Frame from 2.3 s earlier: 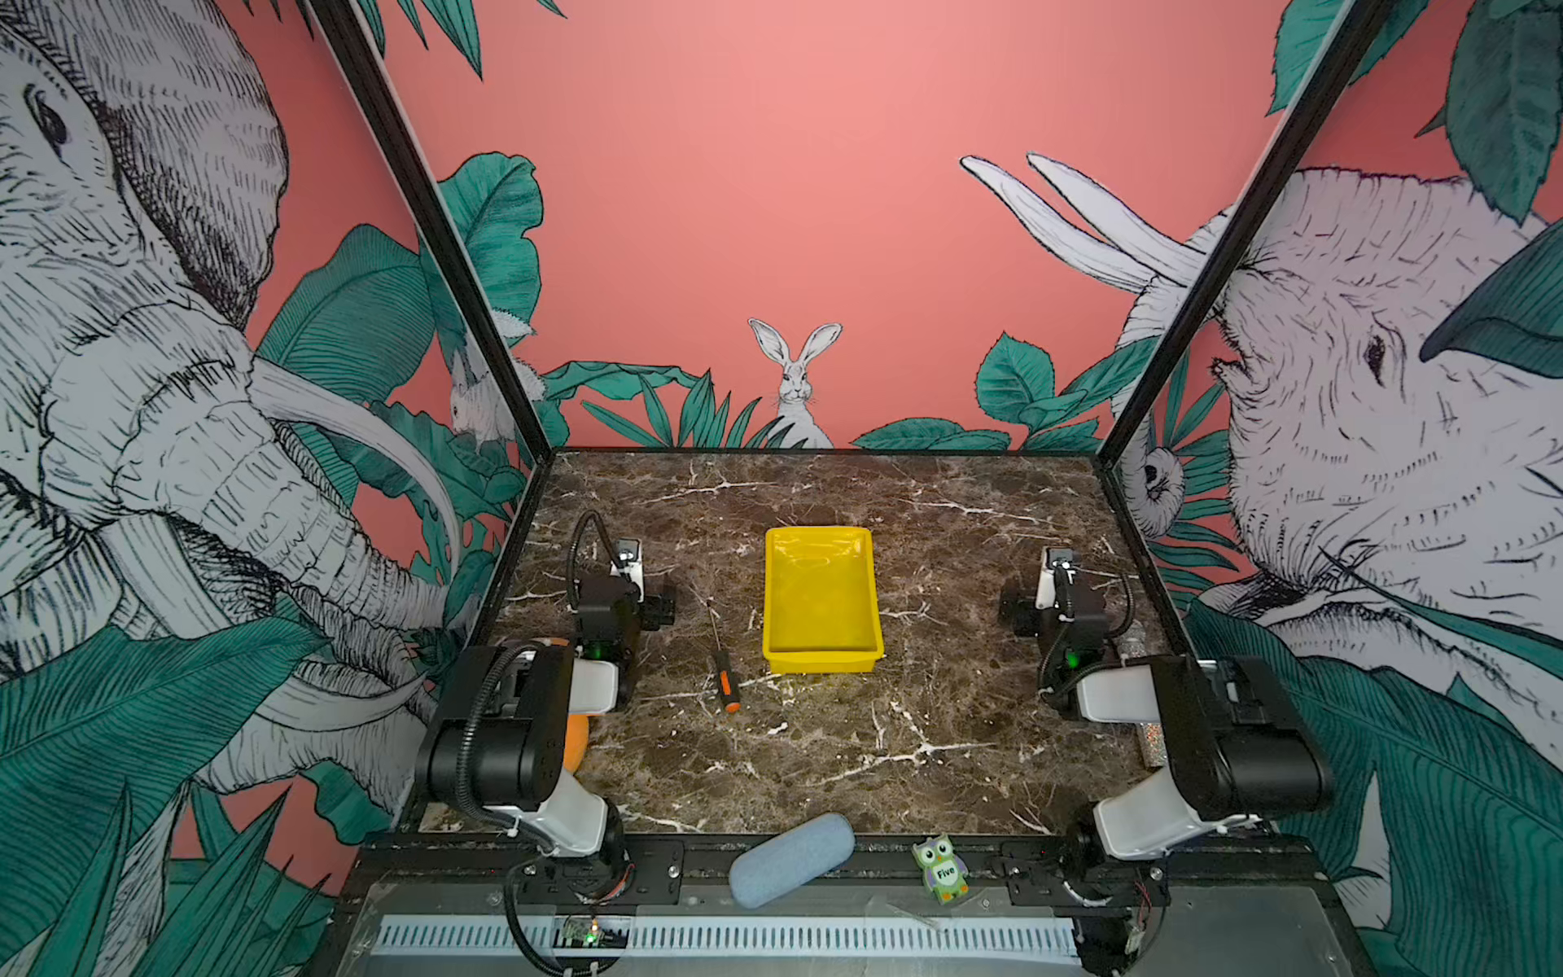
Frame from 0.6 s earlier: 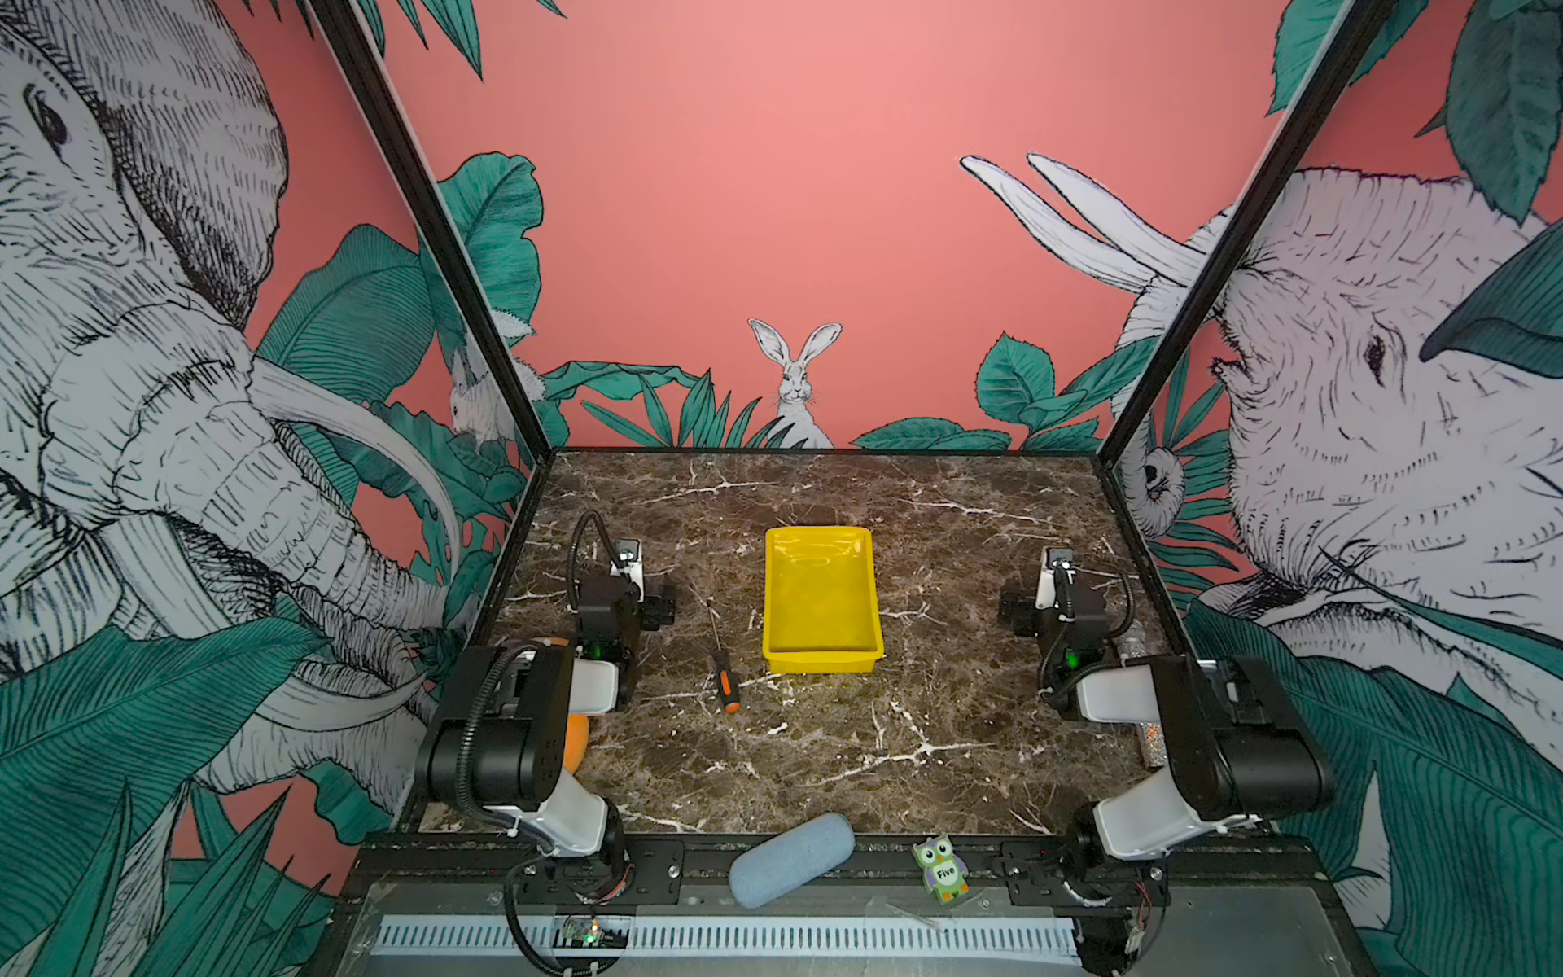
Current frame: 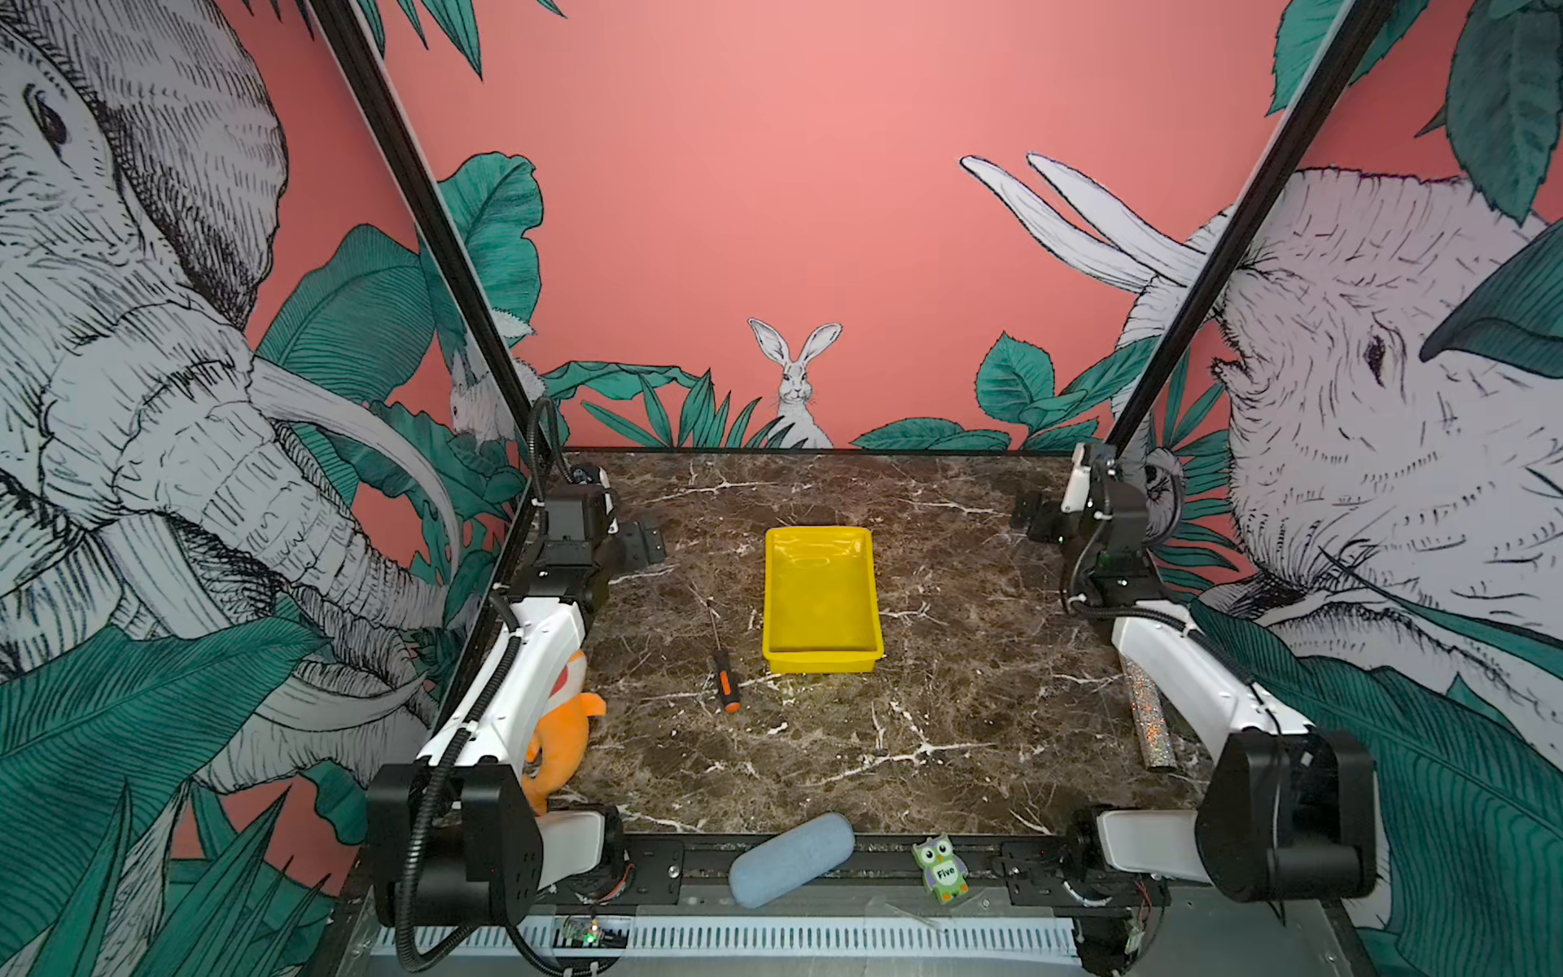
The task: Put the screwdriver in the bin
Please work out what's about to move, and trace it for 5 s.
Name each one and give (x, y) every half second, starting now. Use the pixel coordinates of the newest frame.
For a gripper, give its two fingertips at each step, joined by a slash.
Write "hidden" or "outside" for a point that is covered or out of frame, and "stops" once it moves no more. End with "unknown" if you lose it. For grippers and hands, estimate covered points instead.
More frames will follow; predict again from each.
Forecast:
orange and black screwdriver: (725, 669) (725, 669) (725, 669) (725, 669) (723, 670) (720, 672) (720, 672) (720, 655) (727, 613) (768, 593) (813, 592)
left gripper: (655, 530)/(659, 559) (735, 628)/(728, 664) (744, 661)/(720, 683) (743, 676)/(713, 689) (737, 682)/(711, 689) (732, 687)/(711, 689) (730, 689)/(711, 689) (730, 672)/(709, 672) (737, 630)/(715, 630) (777, 611)/(755, 609) (821, 611)/(799, 606)
right gripper: (1018, 501)/(1018, 530) (952, 481)/(955, 513) (934, 485)/(938, 515) (930, 491)/(934, 521) (939, 500)/(943, 533) (954, 519)/(956, 554) (974, 546)/(976, 584) (987, 567)/(989, 606) stops

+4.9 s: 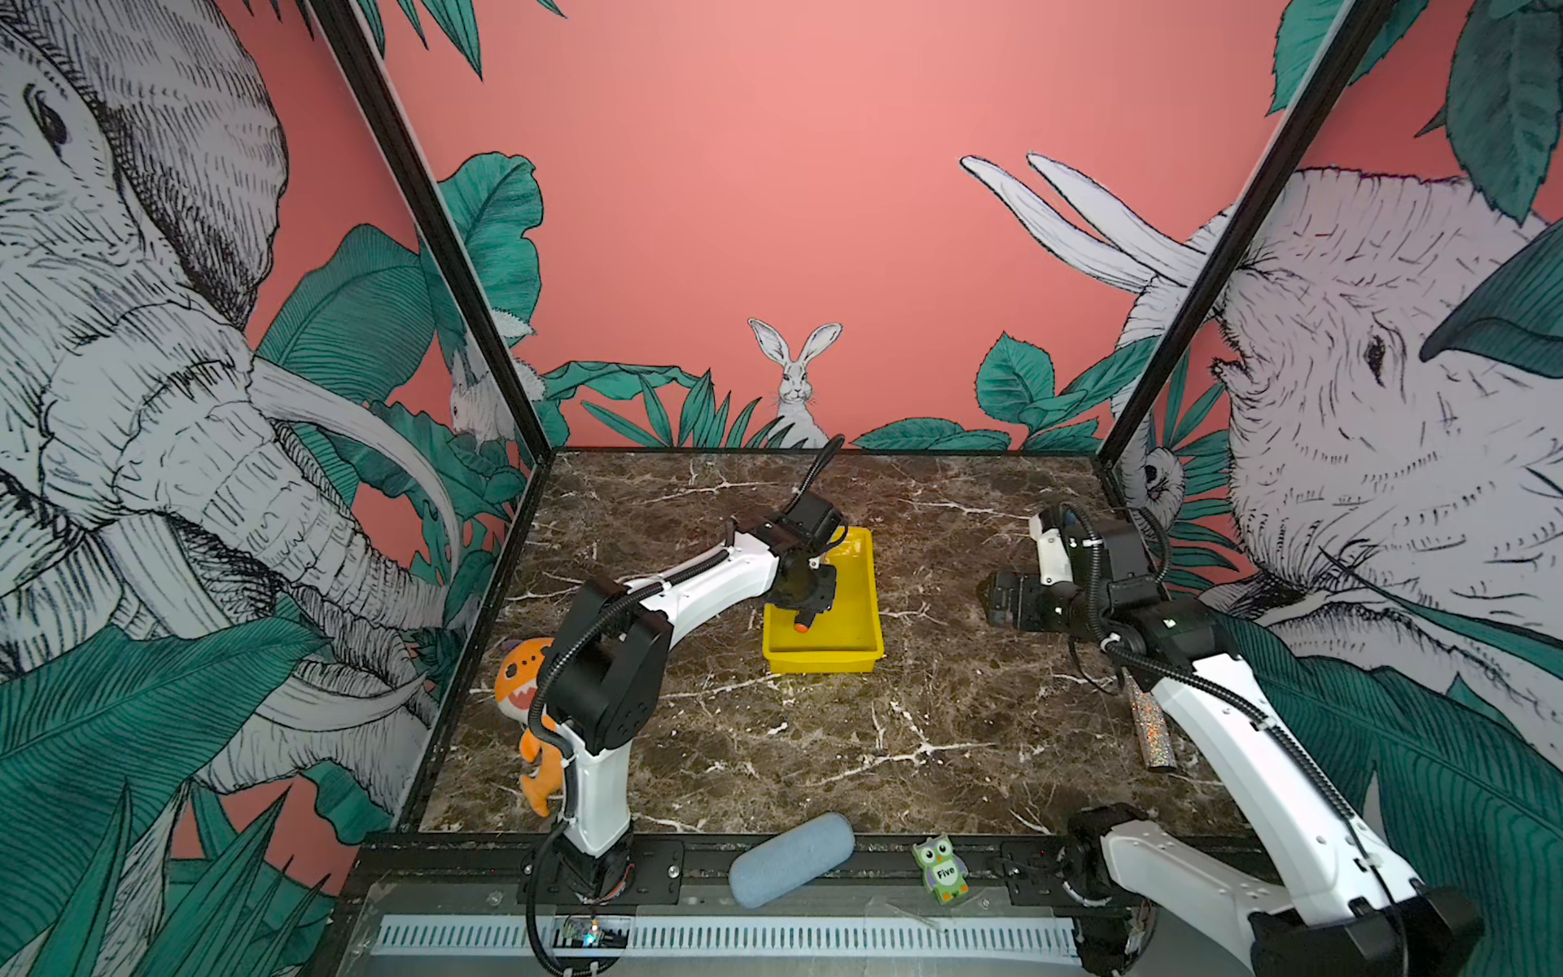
orange and black screwdriver: (813, 589) (813, 604) (814, 608) (820, 609) (830, 611) (848, 613) stops
left gripper: (821, 608)/(799, 603) (821, 623)/(799, 618) (821, 628)/(799, 623) (827, 627)/(802, 622) (839, 611)/(812, 613) (832, 549)/(822, 577) (755, 500)/(750, 531) (709, 554)/(704, 585) (678, 577)/(674, 609) (658, 592)/(656, 620) (664, 595)/(661, 622)
right gripper: (989, 579)/(992, 618) (989, 579)/(992, 618) (990, 580)/(992, 619) (1000, 596)/(1003, 637) (1007, 607)/(1010, 648) (1014, 606)/(1017, 648) (1024, 587)/(1026, 631) (1025, 555)/(1027, 598) (1012, 562)/(1015, 602) (1007, 588)/(1011, 623) (1008, 614)/(1010, 642)

